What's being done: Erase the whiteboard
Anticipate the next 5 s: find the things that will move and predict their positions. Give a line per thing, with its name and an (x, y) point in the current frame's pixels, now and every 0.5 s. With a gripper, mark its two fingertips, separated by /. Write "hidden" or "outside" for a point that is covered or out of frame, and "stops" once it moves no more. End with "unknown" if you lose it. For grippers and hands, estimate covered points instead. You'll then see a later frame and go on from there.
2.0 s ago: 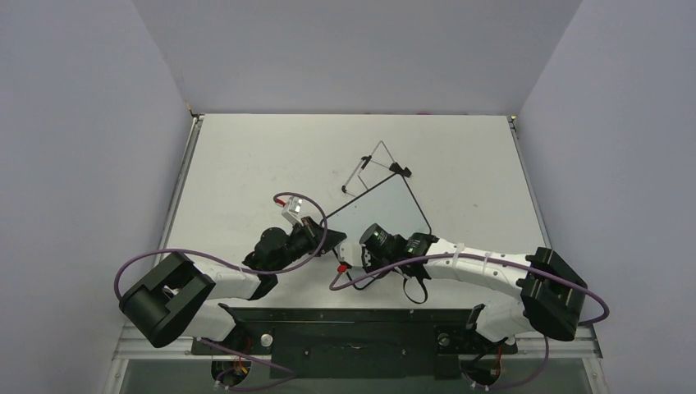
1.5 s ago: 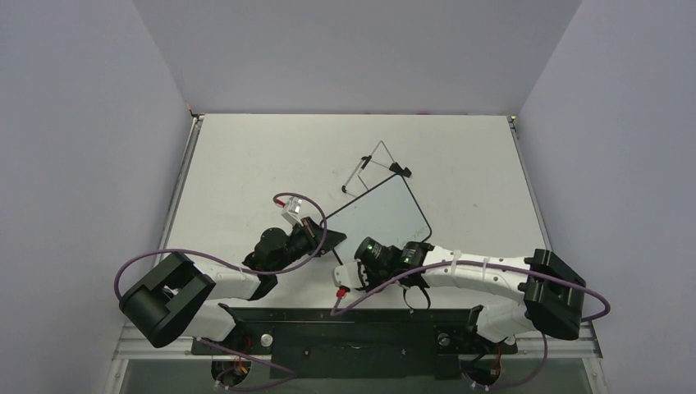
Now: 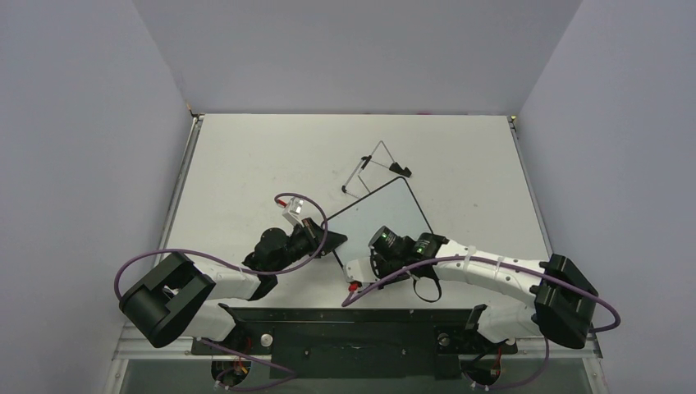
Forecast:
robot's right gripper: (391, 273)/(390, 269) (399, 254)/(399, 251) (386, 263)/(386, 259) (385, 271)/(384, 268) (399, 261)/(398, 257) (394, 268)/(394, 264) (390, 270)/(390, 266) (404, 252)/(405, 248) (390, 270)/(390, 266) (397, 253)/(397, 249) (396, 253)/(396, 250)

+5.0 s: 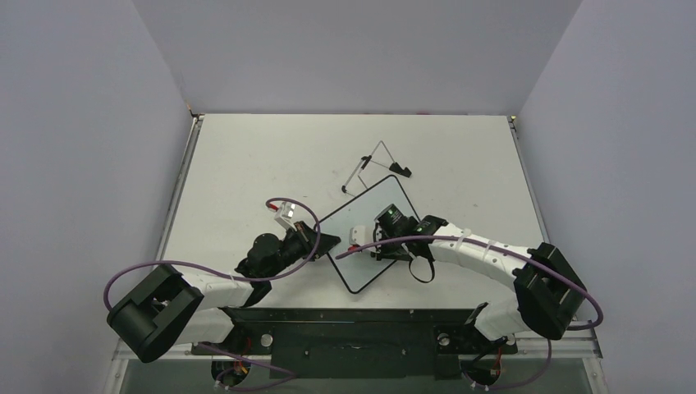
robot's right gripper: (395, 254)/(395, 250) (390, 263)/(390, 260) (390, 262)/(390, 258) (401, 253)/(401, 250) (397, 265)/(397, 261) (406, 249)/(407, 245) (393, 266)/(393, 263) (400, 251)/(401, 248) (401, 246)/(402, 243) (398, 260)/(398, 257) (396, 270)/(396, 267)

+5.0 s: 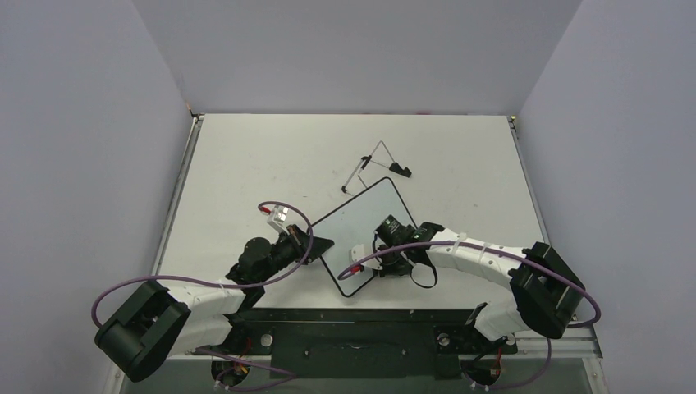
robot's right gripper: (396, 271)/(395, 267) (398, 260)/(398, 256) (401, 257)/(401, 253) (403, 273)/(402, 270) (403, 271)/(403, 268) (405, 271)/(404, 267) (406, 270)/(405, 267) (406, 270)/(405, 267) (406, 270)/(405, 267) (404, 269)/(403, 265) (402, 250)/(402, 247)

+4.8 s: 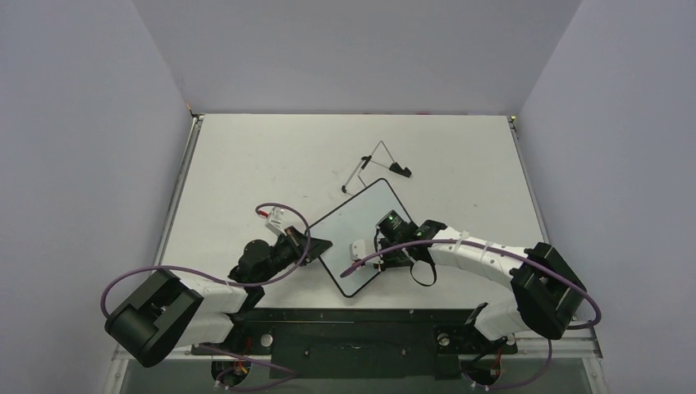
robot's right gripper: (396, 261)/(396, 257) (395, 259)/(395, 256) (402, 248)/(403, 245) (403, 254)/(404, 250) (397, 268)/(397, 264) (413, 250)/(413, 247) (415, 246)/(416, 243) (405, 262)/(406, 259) (407, 263)/(408, 260) (413, 258)/(414, 255) (397, 266)/(397, 263)

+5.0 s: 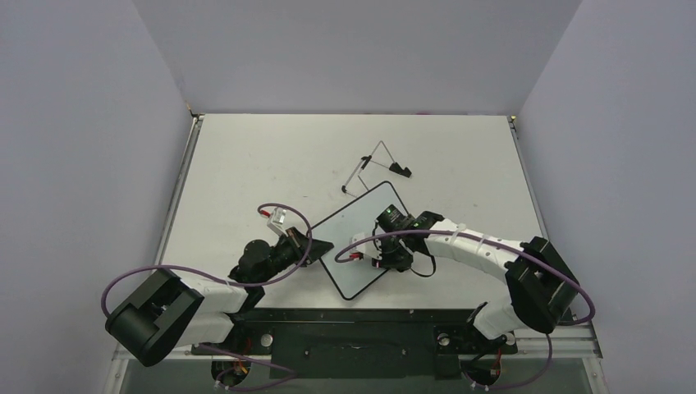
blue eraser: hidden hidden hidden hidden (407, 250) (407, 249) (410, 248) (417, 248) (420, 252) (424, 256) (429, 254)
robot's right gripper: (395, 267)/(395, 263) (401, 247)/(402, 243) (403, 261)/(403, 257) (407, 265)/(407, 261) (408, 258)/(409, 255) (412, 254)/(413, 250) (415, 253)/(415, 249) (417, 252)/(417, 248) (421, 246)/(422, 243) (412, 248)/(413, 245) (428, 252)/(429, 249)

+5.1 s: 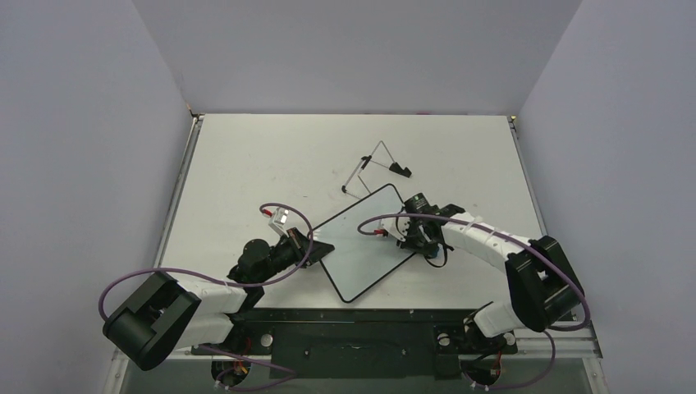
blue eraser: (431, 253) (428, 247) (416, 256) (421, 253) (421, 251) (427, 249) (429, 251) (430, 249) (431, 246) (434, 251) (440, 246)
robot's right gripper: (423, 253)/(424, 249) (421, 247)/(422, 244) (412, 257)/(413, 254) (418, 257)/(419, 254) (422, 247)/(424, 244) (411, 258)/(411, 255) (421, 251)/(423, 248) (403, 263)/(404, 259) (425, 244)/(426, 241) (421, 268)/(421, 265) (432, 249)/(433, 246)

